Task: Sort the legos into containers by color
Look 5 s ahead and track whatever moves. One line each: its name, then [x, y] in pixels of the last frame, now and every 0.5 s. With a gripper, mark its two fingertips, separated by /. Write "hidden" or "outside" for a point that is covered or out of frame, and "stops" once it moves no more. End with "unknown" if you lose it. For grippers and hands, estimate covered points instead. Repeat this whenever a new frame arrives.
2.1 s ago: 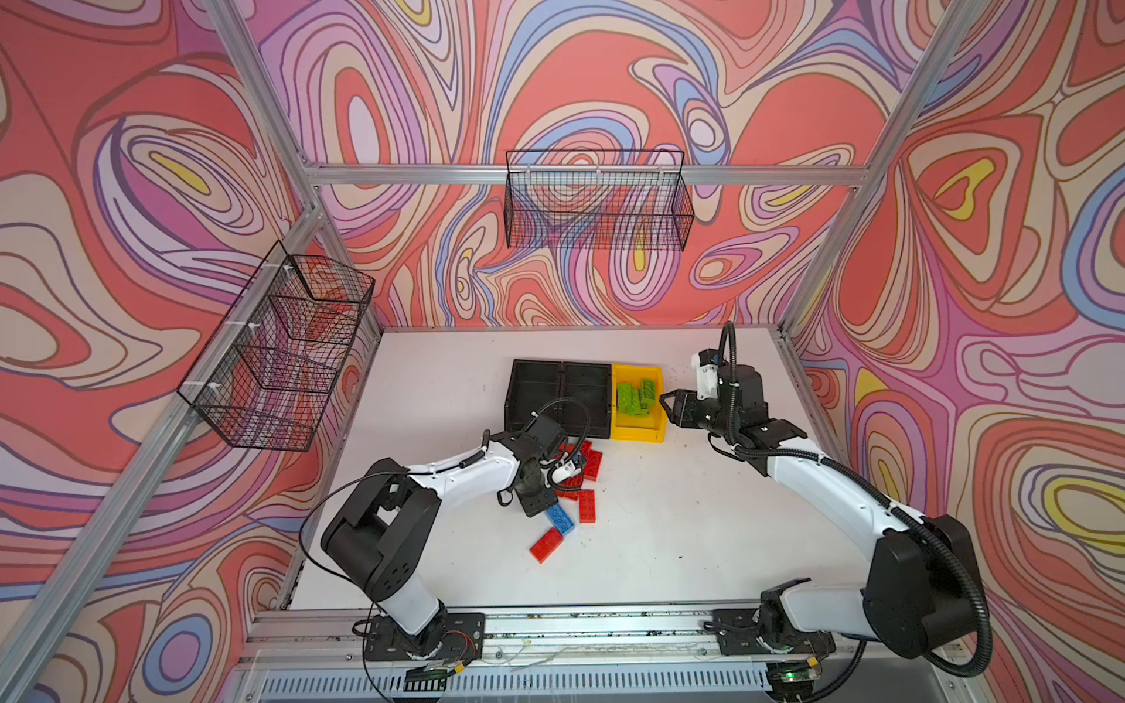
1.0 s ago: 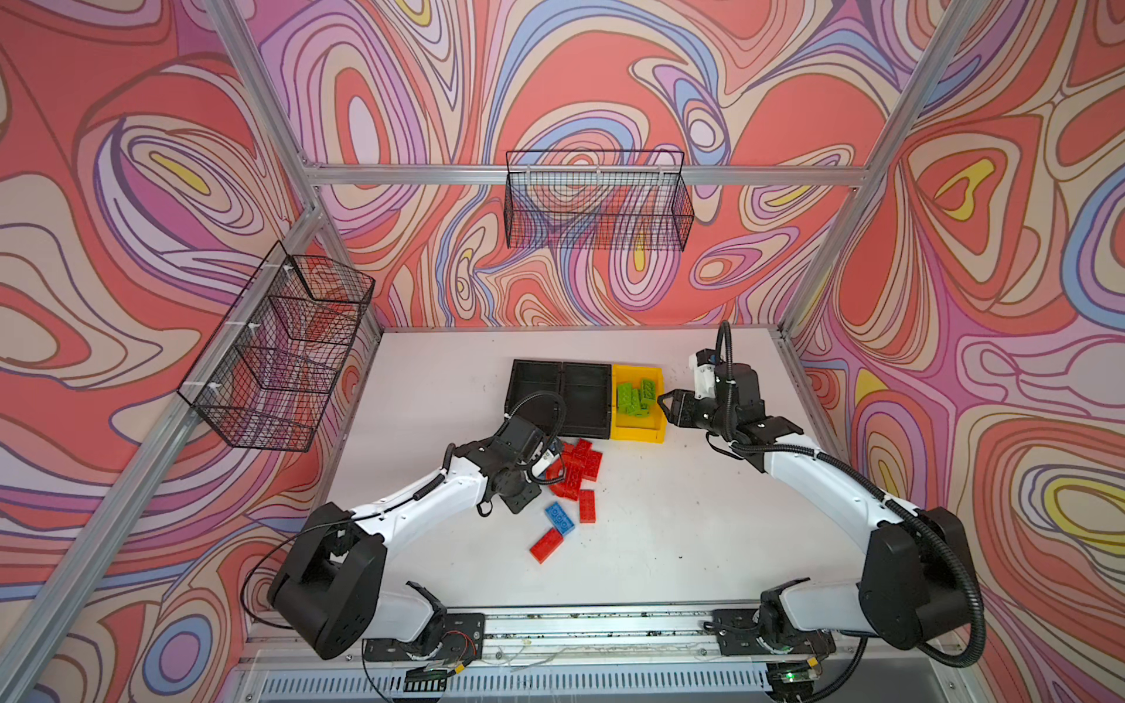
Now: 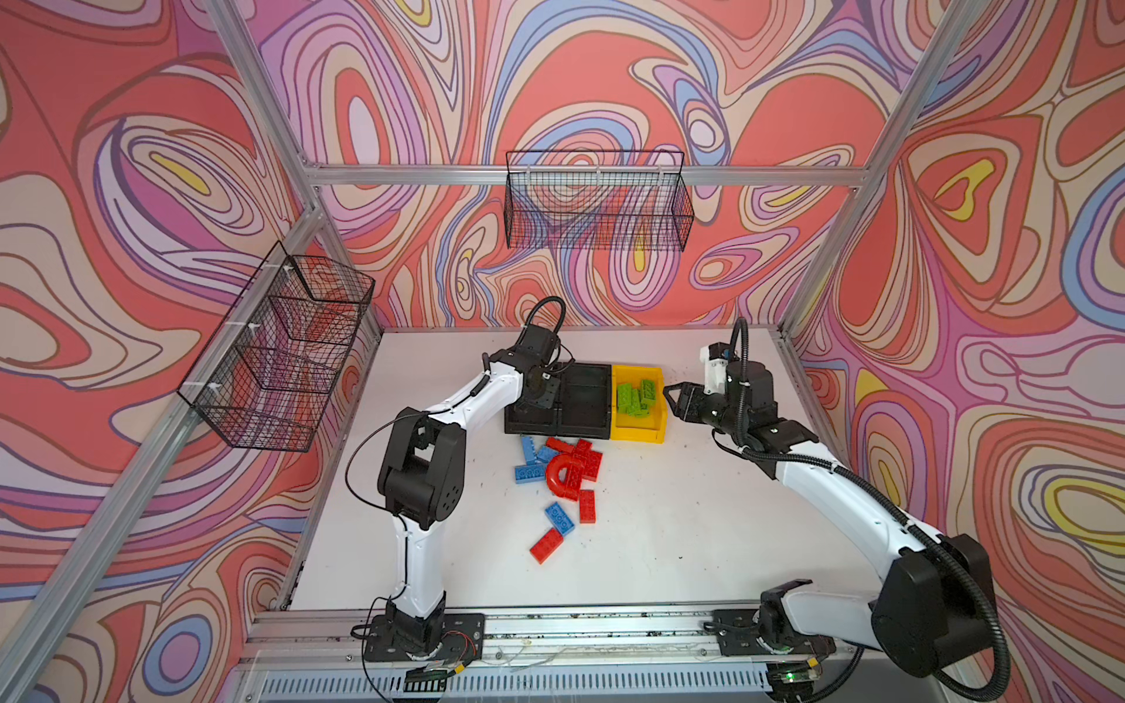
blue lego brick: [529, 473] [529, 473] [529, 473] [529, 473] [529, 473] hidden hidden hidden hidden hidden [527, 394]
left gripper: [531, 411]/[552, 411] [529, 414]/[553, 414] [524, 444]/[548, 438] [520, 474]/[543, 461] [517, 485]/[539, 473] [513, 487]/[535, 476] [515, 438]/[536, 430] [516, 394]/[536, 391] stops

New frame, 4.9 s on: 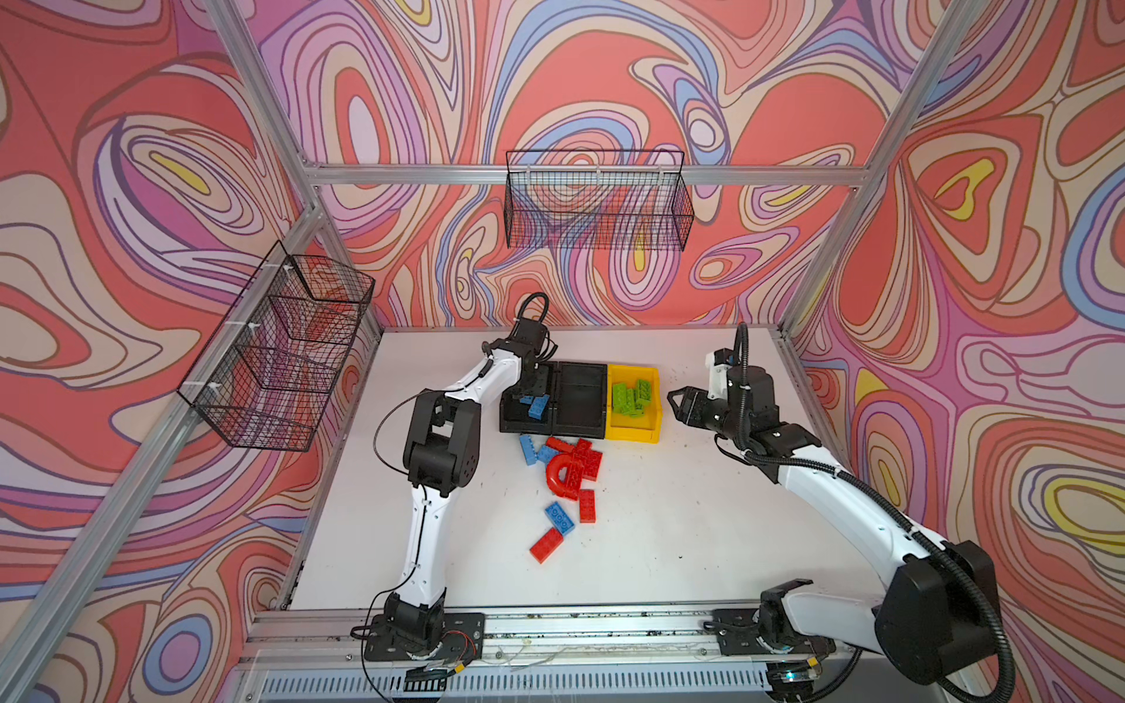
blue lego brick: [527, 450] [527, 450] [528, 451] [529, 452] hidden hidden [522, 404] [516, 408] hidden hidden [513, 409]
blue lego brick: [547, 457] [547, 457] [547, 458] [548, 459] [548, 459] [548, 459] [548, 459] [548, 459] [548, 459] [550, 466] [554, 479]
red lego arch: [562, 476] [562, 476] [562, 476] [562, 476] [562, 476] [562, 476] [562, 476] [562, 476] [562, 476] [573, 476] [593, 475]
red lego brick: [592, 466] [592, 466] [592, 466] [592, 466] [592, 466] [592, 466] [592, 466] [592, 466] [592, 466] [601, 467] [618, 469]
left gripper: [517, 394]/[540, 394] [510, 402]/[534, 402] [512, 437]/[537, 435] [516, 454]/[539, 451] [512, 432]/[533, 429] [508, 409]/[528, 407] [512, 402]/[533, 402] [509, 401]/[532, 401] [504, 439]/[530, 440] [520, 470]/[546, 473] [552, 466]/[576, 471]

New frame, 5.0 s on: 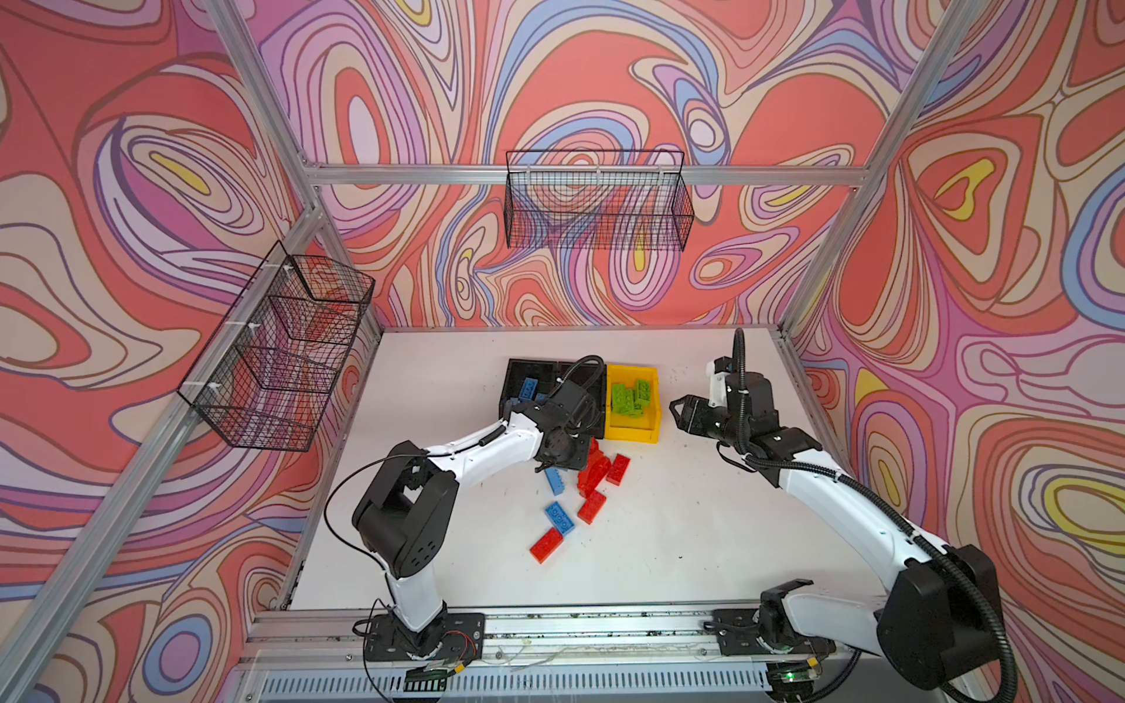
blue lego brick: [554, 480] [554, 480] [554, 480] [539, 478] [529, 473] hidden hidden [543, 392] [543, 392] hidden hidden
left gripper: [554, 466]/[578, 471] [548, 469]/[573, 473] [541, 483]/[566, 483] [530, 479]/[550, 479] [522, 462]/[542, 462] [524, 402]/[544, 404] [532, 395]/[552, 397] [527, 395]/[550, 397] [510, 412]/[534, 414] [527, 435]/[552, 439] [541, 454]/[566, 460]

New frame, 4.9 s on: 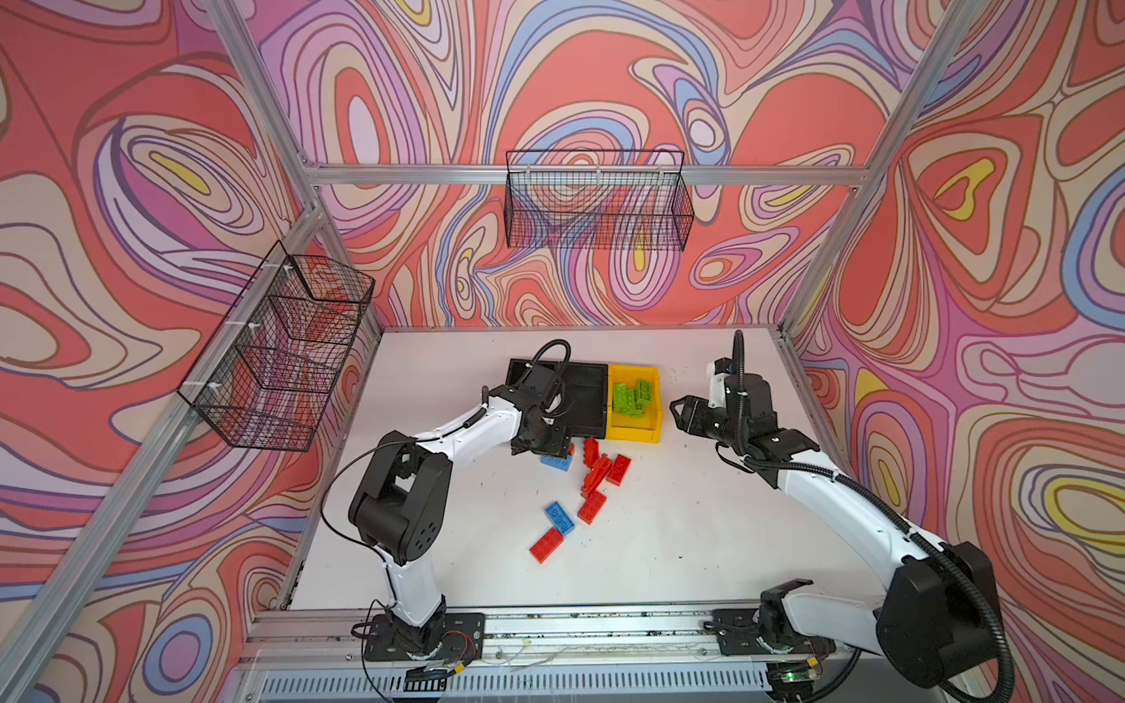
blue lego brick: [556, 459] hidden [556, 459] hidden hidden hidden hidden [529, 380] stops
left gripper: [540, 452]/[564, 457] [545, 462]/[571, 468] [550, 460]/[573, 467] [545, 457]/[567, 463] [539, 444]/[560, 449] [530, 412]/[551, 414] [522, 380]/[543, 380] [520, 381]/[546, 381] [528, 450]/[554, 450] [538, 494]/[564, 493] [546, 507]/[573, 505]

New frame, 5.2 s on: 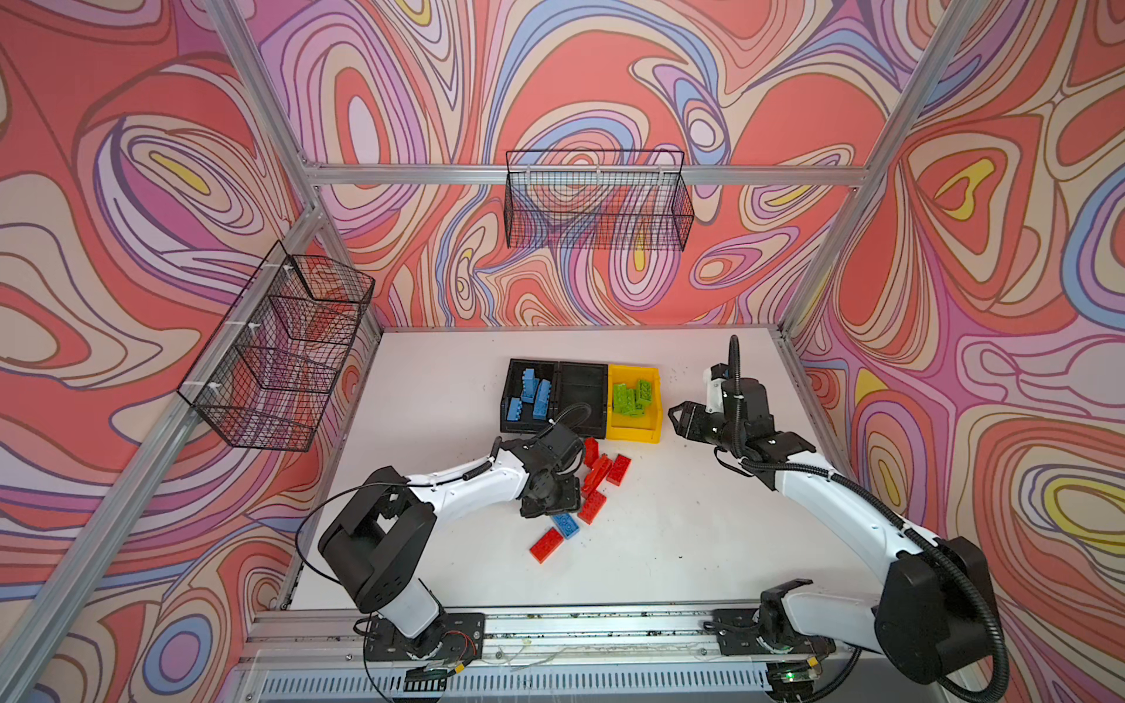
blue lego brick: [562, 522] [566, 523] [570, 524] [573, 522] [556, 510] [540, 497] [533, 496] hidden [527, 408] stops
left gripper: [550, 513]/[577, 510] [552, 520]/[576, 515] [558, 519]/[580, 515] [562, 515]/[582, 513] [547, 504]/[566, 504] [531, 494]/[550, 496] [525, 465]/[544, 466] [524, 392]/[543, 392] [519, 395]/[541, 395] [514, 398]/[539, 397] [511, 399]/[534, 397]
right gripper: [668, 409]/[677, 431] [668, 410]/[677, 431] [668, 411]/[677, 432] [668, 411]/[677, 432] [668, 411]/[677, 432] [668, 411]/[677, 432] [669, 411]/[677, 432] [670, 409]/[677, 431] [672, 409]/[678, 431] [649, 422]/[657, 441] [611, 442]/[621, 459]

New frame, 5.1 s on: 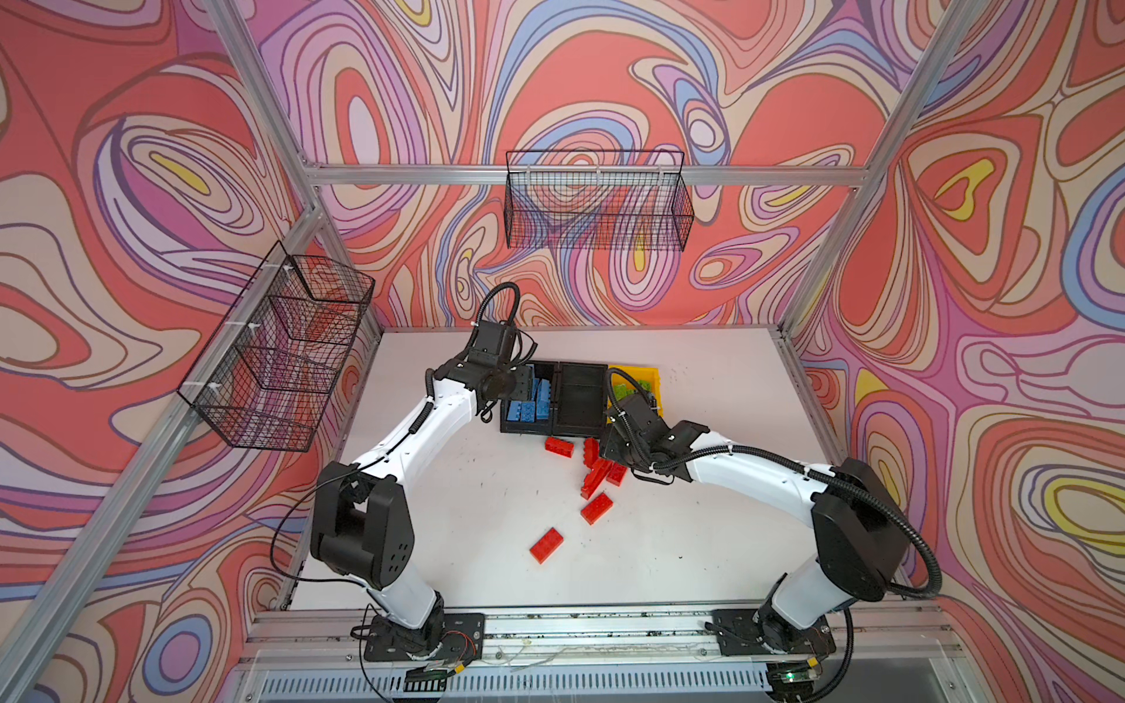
red lego arch: [596, 476] [596, 476] [592, 475] [589, 473] [588, 442] [589, 397] [579, 398] stops
left gripper: [510, 399]/[533, 397] [510, 399]/[533, 397] [510, 399]/[533, 397] [510, 399]/[533, 397] [510, 403]/[531, 400] [513, 428]/[527, 419] [517, 461]/[531, 450] [515, 453]/[527, 442] [501, 421]/[510, 408] stops
right gripper: [603, 446]/[613, 462] [591, 464]/[608, 478] [588, 464]/[605, 476] [585, 464]/[601, 475] [583, 432]/[598, 442] [584, 390]/[599, 395] [576, 389]/[593, 394] [577, 388]/[596, 395] [589, 421]/[601, 439] [587, 490]/[603, 509] [580, 501]/[605, 515]

